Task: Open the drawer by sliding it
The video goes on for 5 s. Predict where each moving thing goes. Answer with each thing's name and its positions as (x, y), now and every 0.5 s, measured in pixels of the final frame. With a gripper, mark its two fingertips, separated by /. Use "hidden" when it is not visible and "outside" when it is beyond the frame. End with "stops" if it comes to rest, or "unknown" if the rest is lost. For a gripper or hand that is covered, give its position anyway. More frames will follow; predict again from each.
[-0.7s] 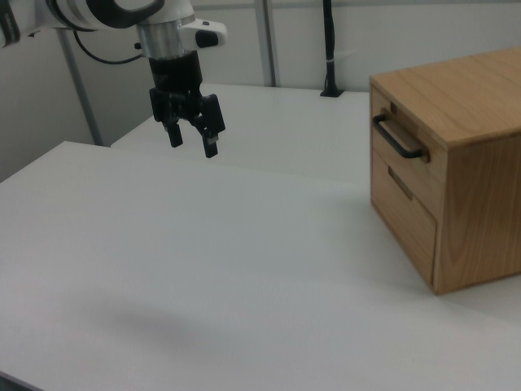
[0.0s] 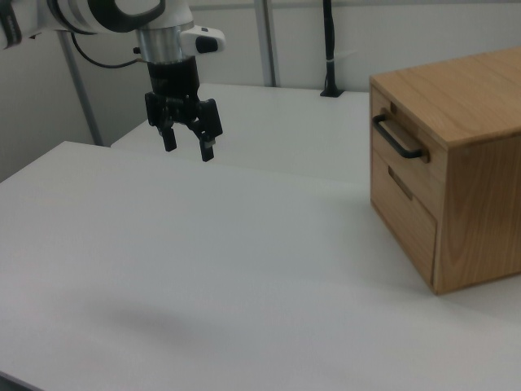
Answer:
gripper: (208, 160)/(174, 151) (231, 144)/(187, 145) (308, 118)/(269, 141) (375, 109)/(346, 137) (395, 125)/(376, 148) (398, 138)/(393, 145) (386, 134)/(380, 141) (311, 117)/(308, 120) (332, 126)/(324, 135) (379, 136)/(370, 147) (386, 137)/(377, 148)

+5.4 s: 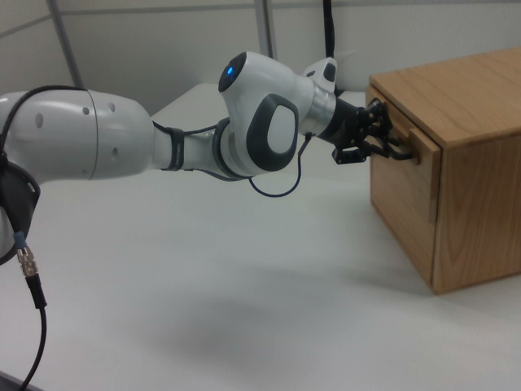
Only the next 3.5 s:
wooden drawer with black handle: (444, 142) (433, 144) (423, 146) (399, 150) (375, 154) stops
gripper: (397, 143)/(389, 154) (395, 144)/(390, 151) (373, 147)/(368, 153) (325, 152)/(319, 158) (286, 140)/(284, 142) (242, 141)/(232, 148) (174, 140)/(137, 140) (162, 165)/(129, 157)

